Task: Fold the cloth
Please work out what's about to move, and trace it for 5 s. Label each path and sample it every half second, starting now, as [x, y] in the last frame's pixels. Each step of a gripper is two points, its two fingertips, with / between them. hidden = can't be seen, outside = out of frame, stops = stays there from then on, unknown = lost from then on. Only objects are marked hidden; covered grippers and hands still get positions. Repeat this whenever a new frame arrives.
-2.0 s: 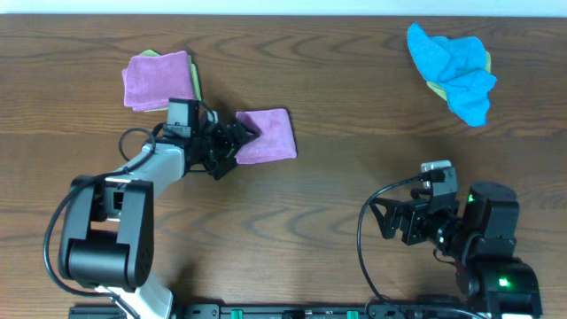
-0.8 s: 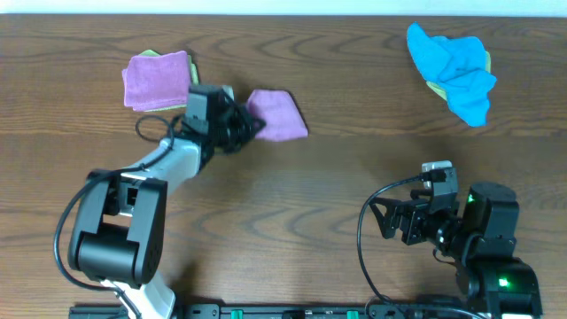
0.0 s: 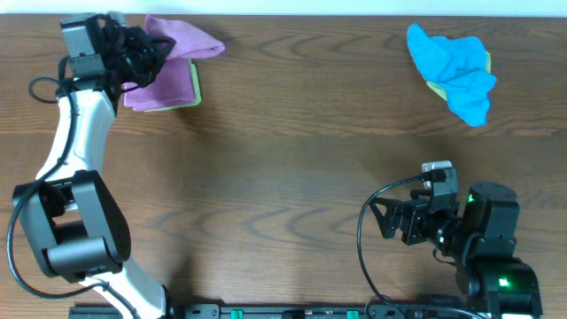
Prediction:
folded purple cloth: [182, 39] [180, 40] [173, 46] [169, 54] [168, 59] [163, 59] [156, 65] [155, 70] stops
robot's left gripper: [172, 44]/[172, 43] [174, 44]/[174, 43] [163, 50]/[164, 49] [159, 61]/[159, 61] [155, 76]/[156, 75] [152, 72]/[152, 71] [140, 80]/[141, 80] [130, 87]/[142, 80] [119, 96]/[150, 80] [107, 84]/[142, 67] [132, 40]/[133, 39]

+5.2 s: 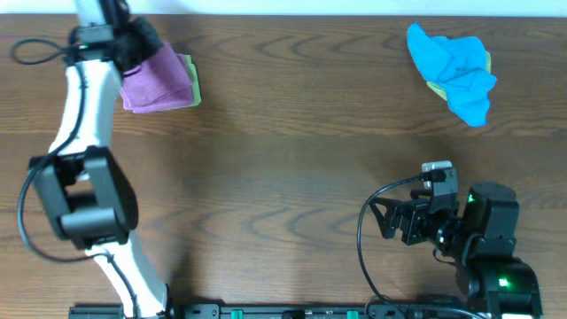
robot's left gripper: [157, 39]/[158, 39] [162, 54]/[162, 54] [168, 62]/[169, 61] [134, 47]/[164, 30] [133, 58]/[168, 39] [136, 82]/[174, 65] [113, 103]/[160, 94] [123, 165]/[170, 158] [135, 210]/[181, 207] [139, 225]/[183, 222] [144, 228]/[189, 228]

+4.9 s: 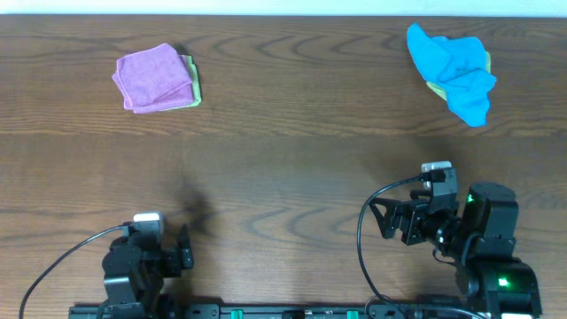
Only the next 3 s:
robot's right gripper: [371, 200]/[409, 194] [371, 200]/[409, 194] [371, 200]/[409, 194] [381, 218]/[426, 206] [390, 218]/[436, 212] [394, 217]/[440, 216] [394, 217]/[440, 216]

